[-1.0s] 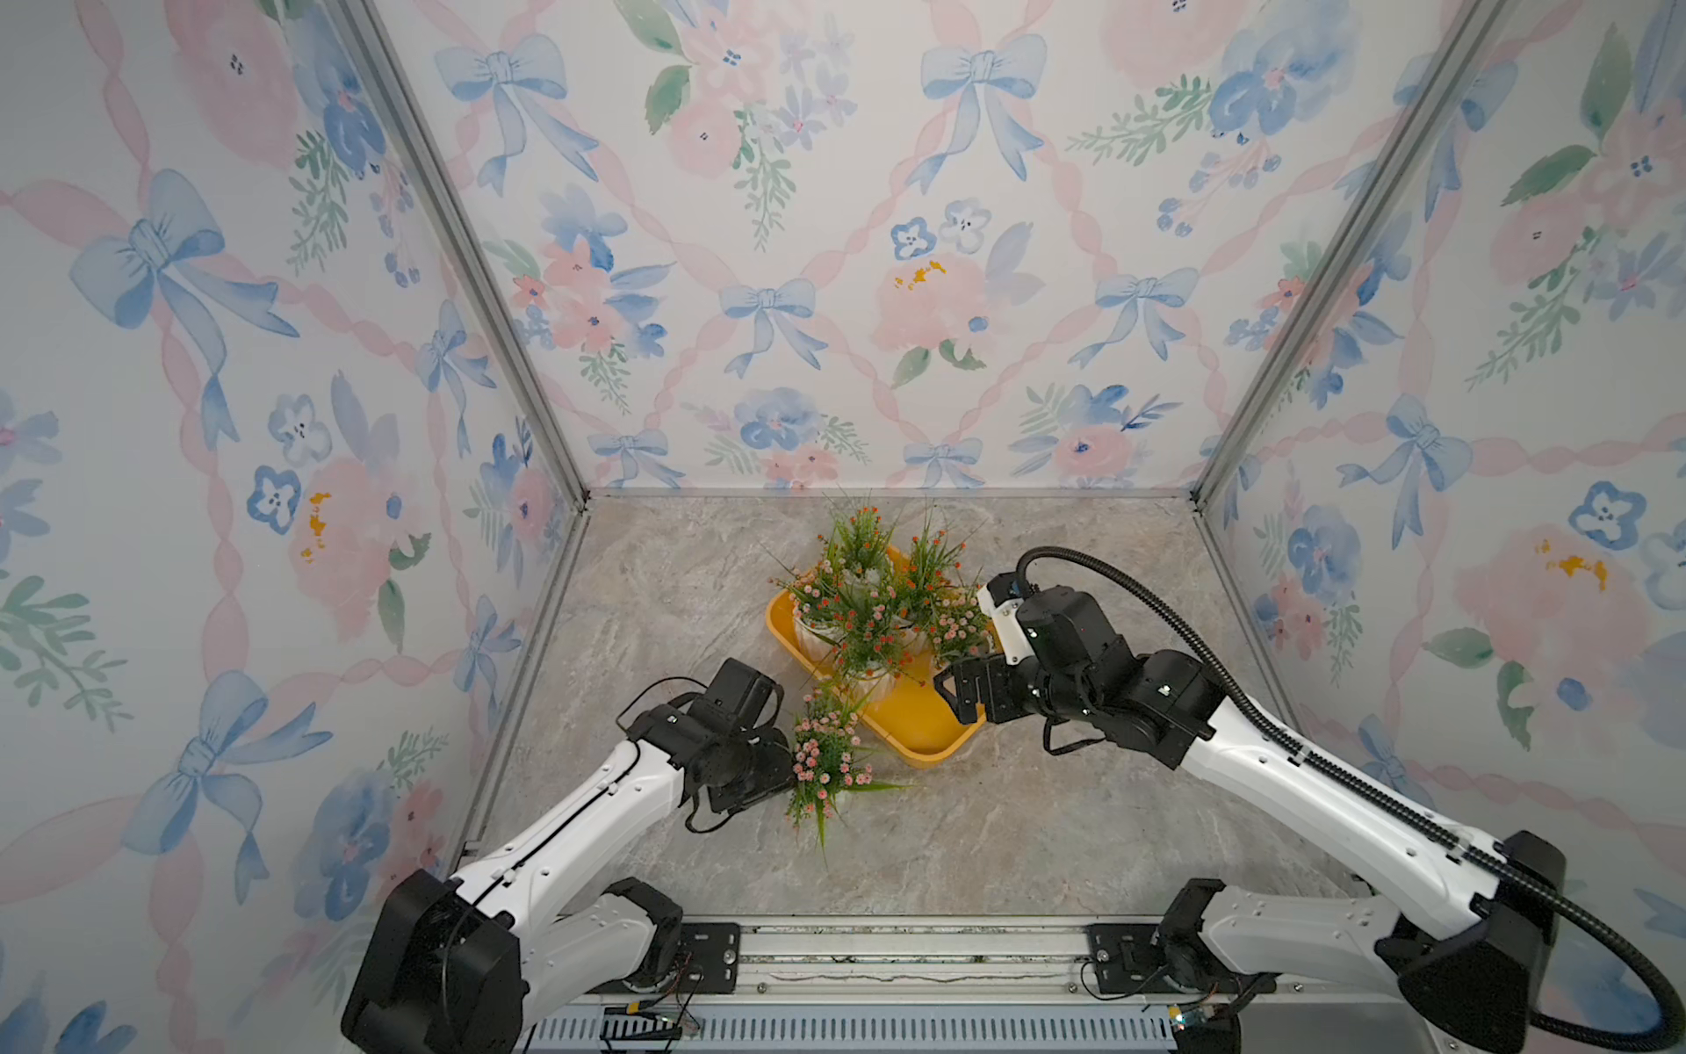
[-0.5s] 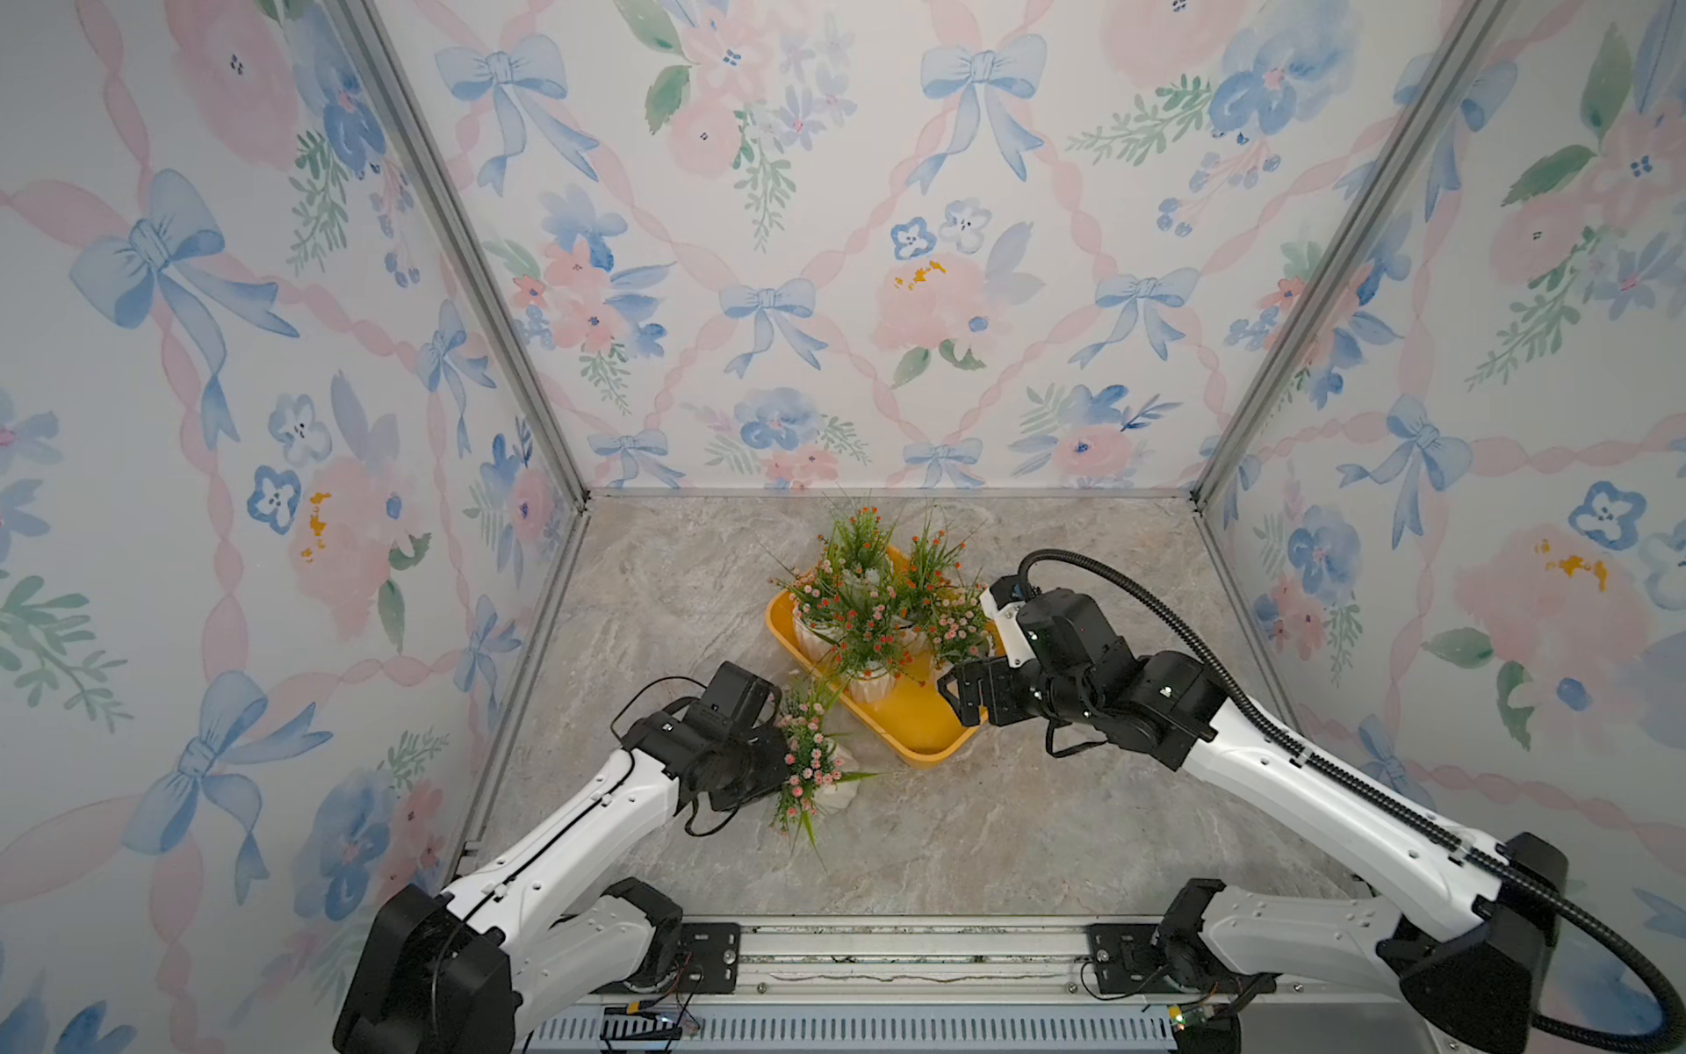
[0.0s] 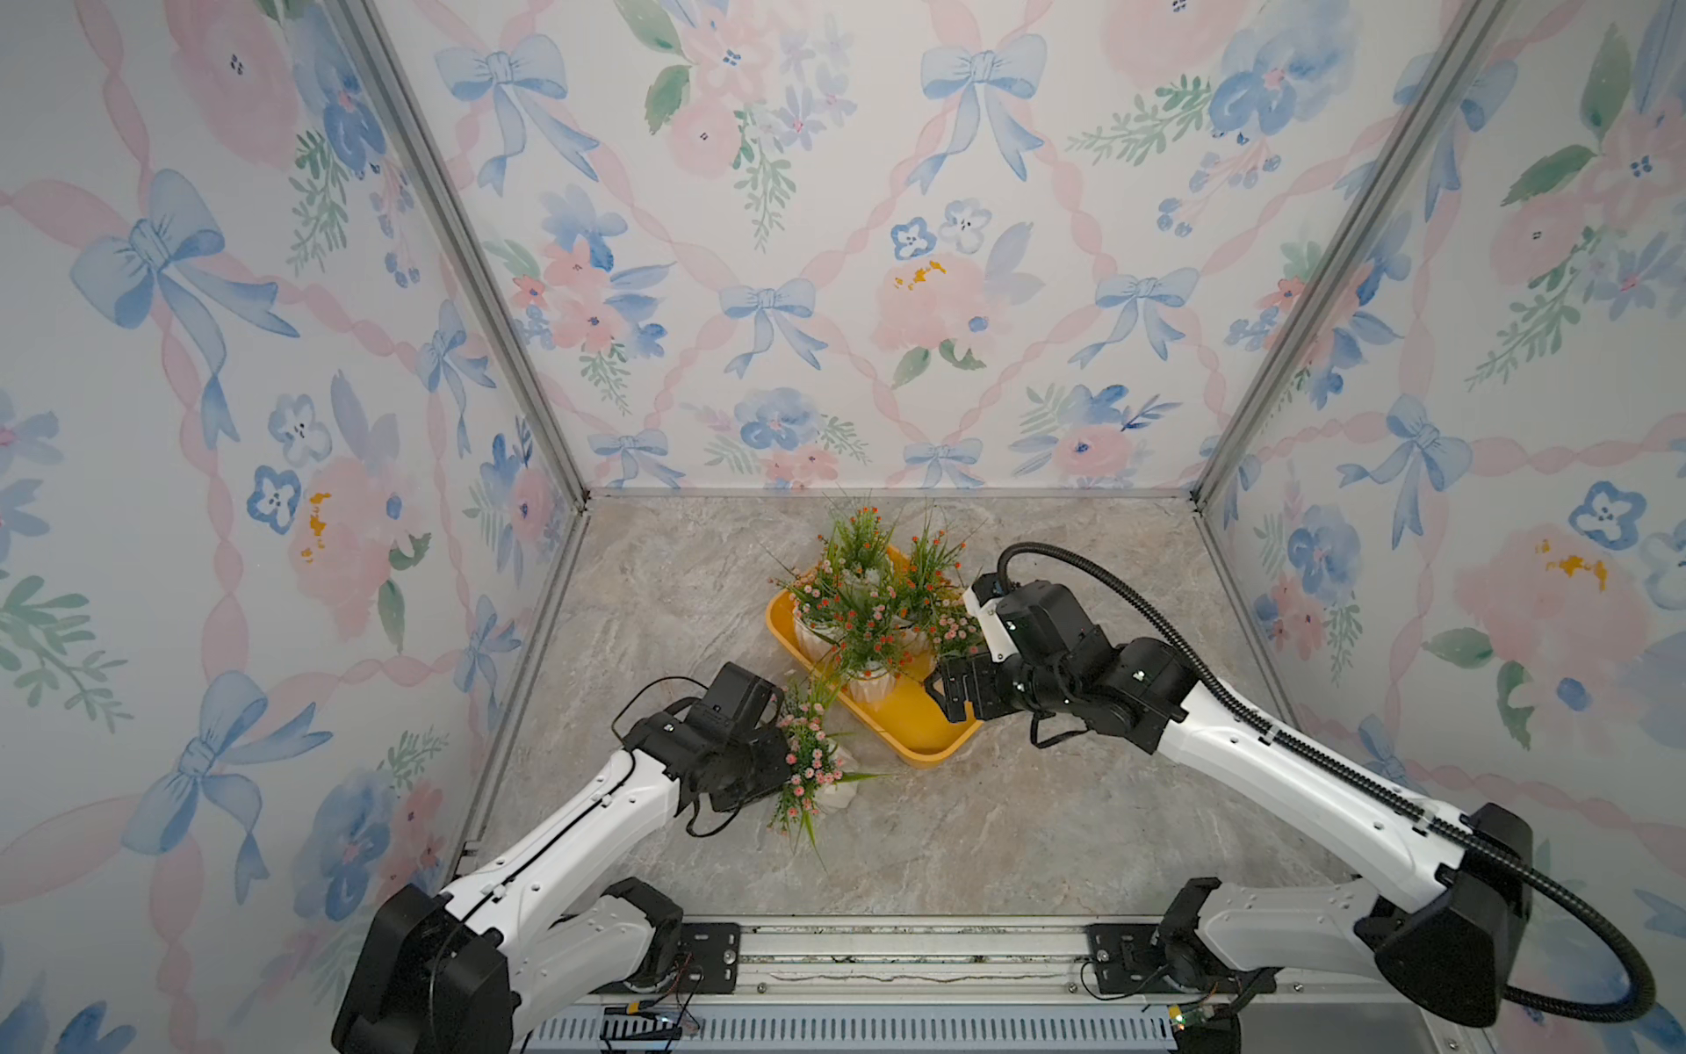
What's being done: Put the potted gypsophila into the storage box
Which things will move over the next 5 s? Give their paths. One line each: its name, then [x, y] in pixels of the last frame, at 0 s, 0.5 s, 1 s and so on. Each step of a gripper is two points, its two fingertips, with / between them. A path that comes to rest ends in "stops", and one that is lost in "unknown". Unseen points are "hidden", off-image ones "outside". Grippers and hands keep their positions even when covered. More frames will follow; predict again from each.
pink gypsophila in white pot: [819, 772] [833, 733] [909, 698] [922, 709] stops
robot's left gripper: [780, 779]/[784, 777] [792, 742]/[797, 740] [866, 697]/[871, 696] [889, 702]/[894, 701] [888, 692]/[893, 692] [890, 683]/[895, 684] [883, 684]/[888, 685] [881, 684]/[891, 686] [879, 647]/[913, 650] [818, 540]/[897, 532] [665, 541]/[737, 524]
robot's right gripper: [927, 685]/[989, 671] [936, 682]/[999, 669] [988, 674]/[1054, 670] [1017, 688]/[1084, 686] [1026, 691]/[1095, 691] [1079, 700]/[1152, 709] [1095, 721]/[1171, 735] [1087, 701]/[1161, 716] [1084, 679]/[1154, 696] [1127, 622]/[1197, 645] [1190, 602]/[1263, 637]

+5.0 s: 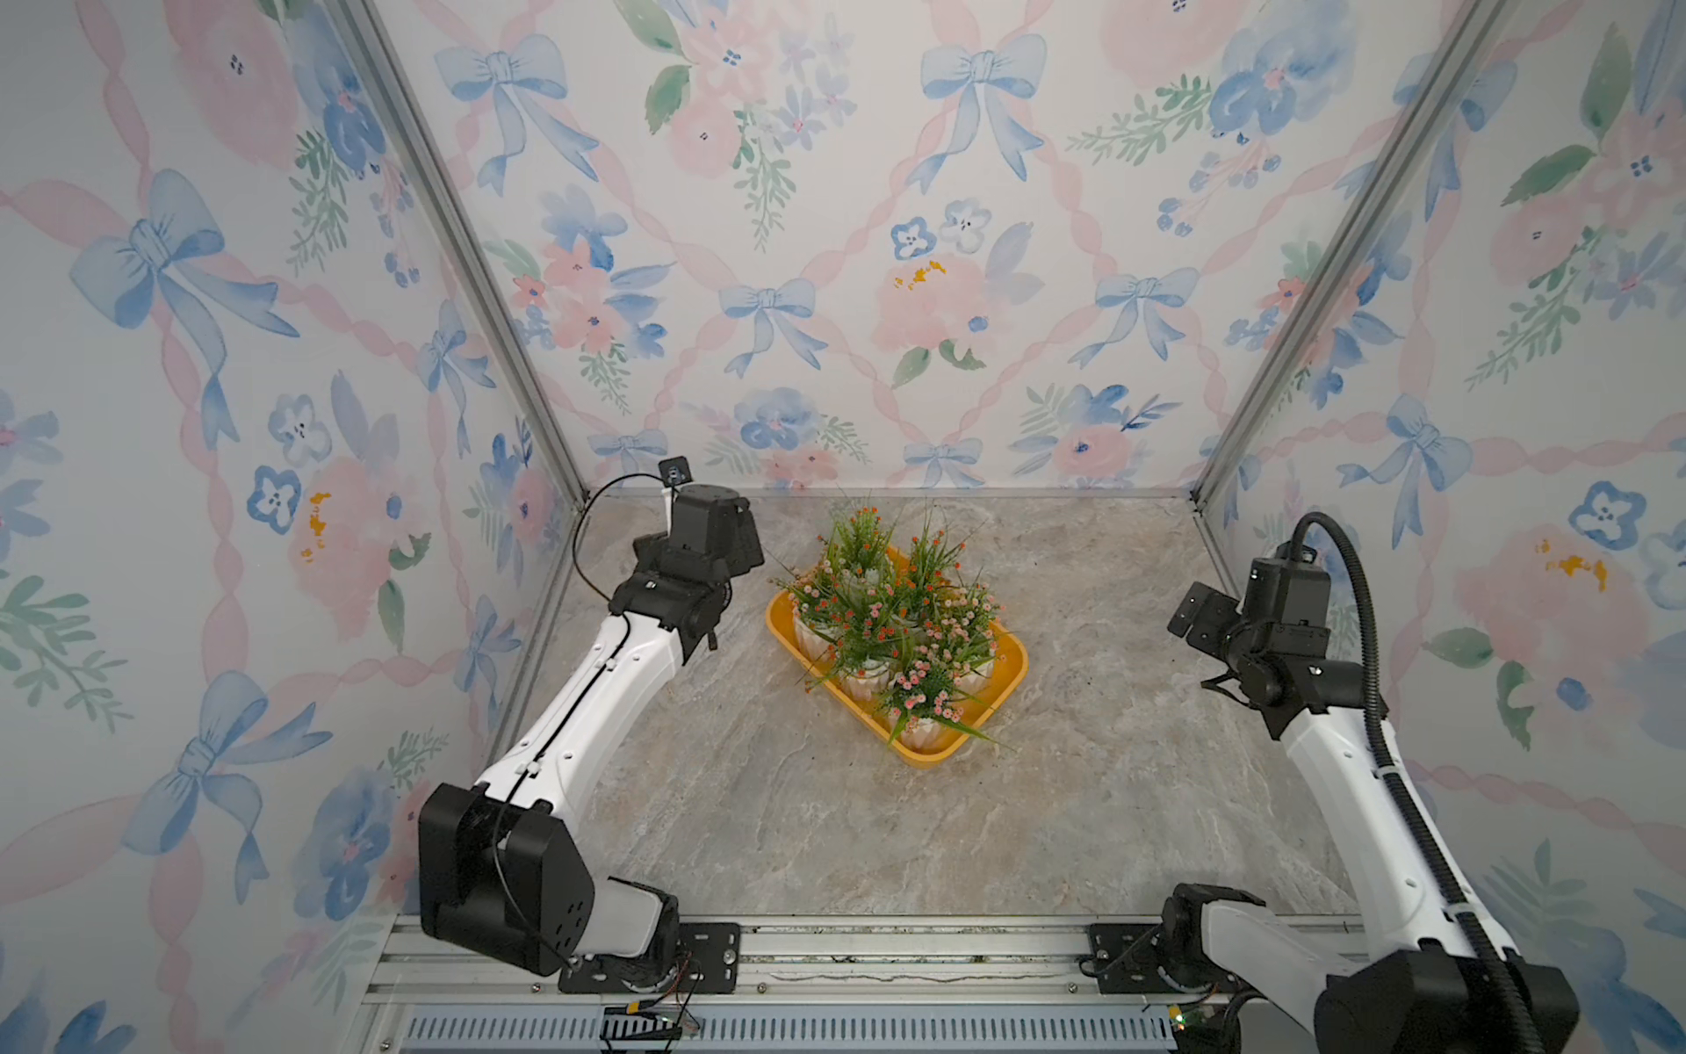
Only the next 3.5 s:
robot's left gripper: [665, 542]/[736, 524] [612, 639]/[682, 618] [621, 657]/[687, 636] [639, 646]/[706, 633] stops
robot's right gripper: [1190, 602]/[1263, 637] [1210, 673]/[1283, 712] [1206, 676]/[1283, 708] [1189, 691]/[1267, 716] [1187, 690]/[1264, 714] [1101, 667]/[1169, 674] [1101, 650]/[1168, 658] [1100, 650]/[1168, 658]

